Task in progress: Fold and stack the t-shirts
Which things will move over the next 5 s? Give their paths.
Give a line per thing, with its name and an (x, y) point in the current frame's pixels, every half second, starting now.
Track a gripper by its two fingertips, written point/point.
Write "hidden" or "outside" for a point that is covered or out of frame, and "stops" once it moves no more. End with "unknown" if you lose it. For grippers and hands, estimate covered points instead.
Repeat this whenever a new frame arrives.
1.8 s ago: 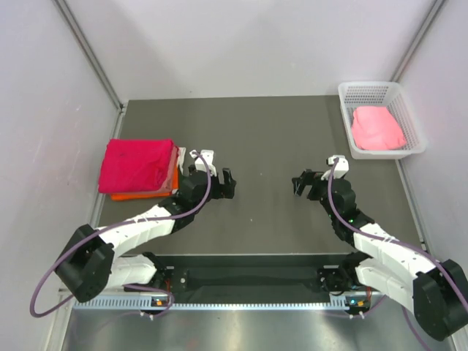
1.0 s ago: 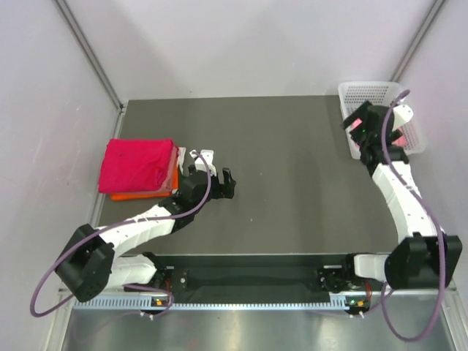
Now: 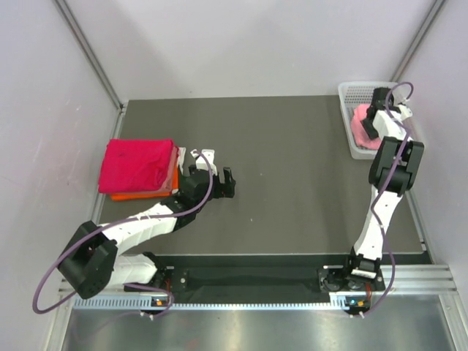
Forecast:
pink t-shirt: (375, 127) (371, 101) (312, 116) (274, 168) (273, 169) (273, 169) (273, 172) (273, 173) (273, 172) (264, 172) (256, 174)
robot's left gripper: (212, 179)/(235, 181) (210, 179)/(233, 180) (205, 178)/(229, 178) (206, 178)/(229, 178) (200, 179)/(223, 176) (204, 183)/(227, 180) (213, 186)/(235, 185) (229, 191)/(250, 190) (247, 189)/(262, 190) (246, 192)/(246, 192) (208, 181)/(208, 181)
robot's right gripper: (367, 131)/(371, 138) (379, 107)/(379, 107) (321, 76)/(341, 82) (296, 153)/(315, 152) (266, 169)/(281, 166) (248, 173)/(261, 168) (252, 174)/(256, 173) (268, 169)/(268, 169) (266, 169)/(266, 169) (286, 166)/(286, 166) (309, 157)/(325, 164)

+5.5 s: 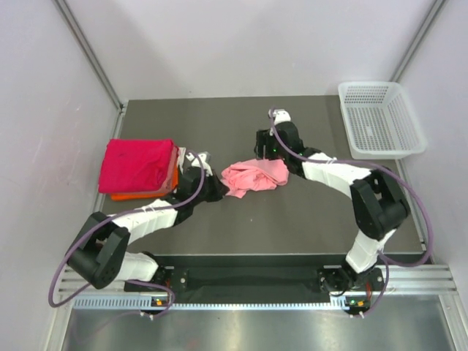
pink t-shirt: (255, 176) (257, 176) (257, 175) (264, 164) (264, 144) (250, 149) (260, 166) (260, 172) (263, 174) stops
robot's left gripper: (227, 188)/(227, 188) (226, 187)/(226, 187) (223, 187)/(223, 187) (220, 185)/(220, 185) (171, 125)/(171, 125) (161, 119)/(161, 119) (145, 129)/(145, 129) (180, 114)/(180, 114) (170, 134)/(188, 118) (164, 159)/(183, 145) (182, 203)/(199, 192)
robot's right gripper: (255, 150)/(271, 148) (237, 168)/(252, 162) (231, 167)/(243, 159) (248, 156)/(249, 156) (364, 112)/(364, 112) (367, 122)/(368, 122) (385, 141)/(385, 141) (367, 123)/(369, 125) (356, 122)/(373, 140) (348, 158)/(363, 175) (344, 187)/(359, 203)

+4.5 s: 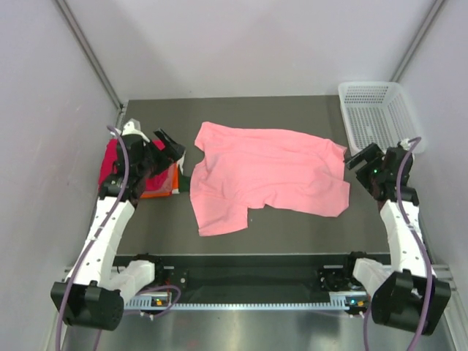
robot's left gripper: (165, 162)/(184, 148) (184, 204)/(201, 194) (200, 208)/(216, 202) (210, 189)/(226, 185) (215, 172)/(231, 167) (194, 176)/(215, 169) (182, 207)/(201, 200) (179, 213)/(194, 206) (192, 207)/(192, 207) (192, 177)/(192, 177) (193, 179)/(193, 179)
robot's right gripper: (347, 161)/(361, 178) (343, 189)/(358, 204) (337, 193)/(351, 207) (335, 191)/(349, 204) (333, 192)/(347, 206) (331, 199)/(342, 208) (336, 205)/(345, 214) (334, 203)/(343, 212) (336, 201)/(346, 210) (341, 208)/(341, 208) (331, 178)/(342, 187)

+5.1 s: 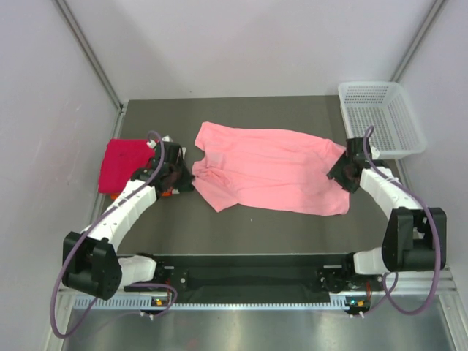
pink t-shirt: (268, 170) (267, 169) (266, 167) (263, 164) (264, 164) (265, 165) (265, 165) (265, 165) (254, 141) (244, 133) (248, 204)
robot's left gripper: (192, 179)/(192, 179) (186, 177)/(186, 177) (184, 173)/(184, 173) (180, 172)/(180, 172) (180, 175)/(180, 175) (181, 179)/(181, 179) (181, 178)/(181, 178) (183, 177)/(183, 177) (182, 110)/(182, 110) (102, 104)/(102, 104) (129, 72)/(129, 72)
robot's right gripper: (331, 179)/(343, 187) (337, 197)/(346, 203) (330, 202)/(339, 207) (323, 187)/(326, 188) (322, 188)/(331, 192) (331, 199)/(339, 204) (332, 201)/(336, 204) (338, 197)/(338, 197) (333, 132)/(333, 132) (374, 123)/(374, 123) (388, 129)/(388, 129)

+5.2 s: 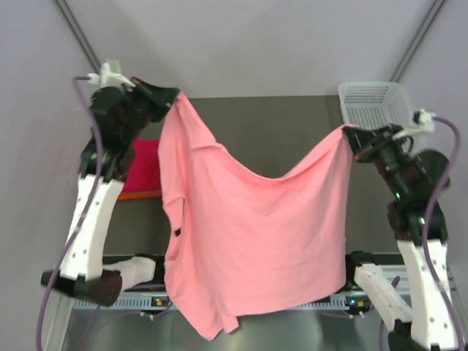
pink t-shirt: (250, 228) (259, 113) (253, 107) (264, 133) (261, 154) (253, 182) (271, 160) (268, 92) (261, 96) (268, 135) (268, 149)
robot's left gripper: (175, 88)/(175, 88) (172, 18)/(172, 18) (202, 64)/(202, 64) (211, 131)/(211, 131) (178, 127)/(178, 127) (111, 106)/(111, 106) (211, 81)/(211, 81) outside (205, 76)/(205, 76) (208, 132)/(208, 132) (201, 180)/(201, 180)
robot's right gripper: (347, 125)/(347, 125) (362, 62)/(362, 62) (337, 98)/(337, 98) (336, 153)/(336, 153) (358, 144)/(358, 144) (402, 136)/(402, 136) (360, 110)/(360, 110) (382, 31)/(382, 31) (342, 109)/(342, 109) (339, 155)/(339, 155) (343, 190)/(343, 190)

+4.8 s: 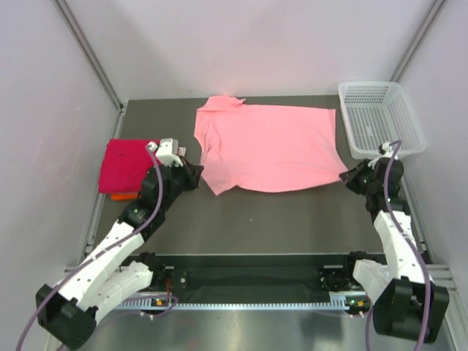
pink t-shirt: (268, 146) (268, 155) (268, 154) (268, 146) (267, 142) (266, 139) stops
robot's left gripper: (202, 167)/(202, 167) (200, 197)/(200, 197) (203, 173)/(203, 173) (198, 143)/(198, 143) (202, 129)/(202, 129) (203, 115)/(203, 115) (202, 119)/(202, 119) (198, 124)/(210, 117) (182, 132)/(201, 120) (187, 163)/(205, 150) (189, 166)/(206, 154)
robot's right gripper: (342, 175)/(342, 175) (344, 198)/(344, 199) (342, 189)/(342, 189) (340, 170)/(340, 170) (340, 160)/(340, 160) (338, 155)/(338, 155) (339, 147)/(339, 147) (328, 140)/(338, 147) (334, 155)/(343, 164) (330, 173)/(335, 182) (332, 171)/(333, 173)

